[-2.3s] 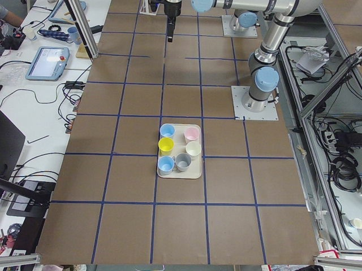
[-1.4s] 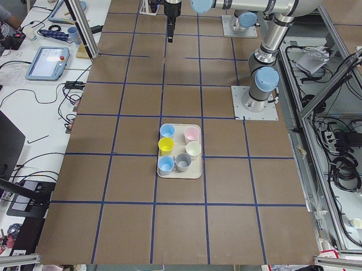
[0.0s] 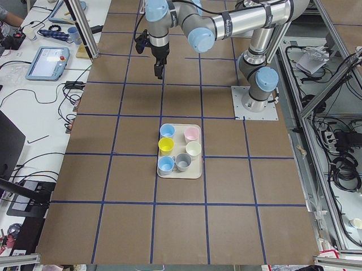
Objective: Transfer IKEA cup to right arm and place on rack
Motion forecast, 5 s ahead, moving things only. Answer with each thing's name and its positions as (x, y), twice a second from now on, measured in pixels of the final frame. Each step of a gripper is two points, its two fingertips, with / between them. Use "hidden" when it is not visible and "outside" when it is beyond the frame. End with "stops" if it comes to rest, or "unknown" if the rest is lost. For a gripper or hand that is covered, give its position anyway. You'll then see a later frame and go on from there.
yellow plastic cup: (166, 146) (166, 146) (166, 146) (166, 146) (166, 146) (166, 146) (166, 147) (165, 146) (162, 141) (158, 118) (159, 73)
robot's left gripper: (161, 78)/(165, 64) (147, 121)/(155, 107) (141, 148)/(151, 133) (149, 152)/(157, 137) (150, 156)/(158, 141) (156, 157)/(163, 142) (160, 159)/(167, 145) (163, 153)/(163, 152) (158, 150)/(158, 149) (152, 120)/(152, 119) (153, 63)/(153, 62)

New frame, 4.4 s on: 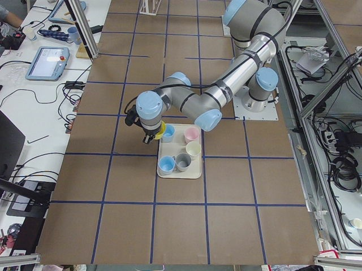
yellow plastic cup: (158, 130) (158, 85) (159, 39) (165, 13) (170, 7) hidden hidden hidden hidden hidden hidden
robot's left gripper: (153, 130)/(153, 130) (151, 76)/(152, 75) (158, 39)/(158, 38) (165, 17)/(165, 16) (173, 9)/(173, 9) (176, 6)/(176, 5) outside outside outside outside outside

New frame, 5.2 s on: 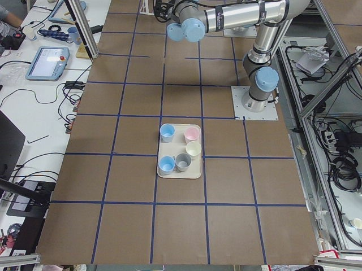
robot's left gripper: outside outside (173, 4)/outside (171, 17)/(170, 8) (165, 33)/(163, 22) (163, 57)/(161, 45) (155, 67)/(155, 56) (151, 40)/(153, 30) (156, 45)/(157, 34) (156, 48)/(157, 37) (157, 45)/(158, 34)

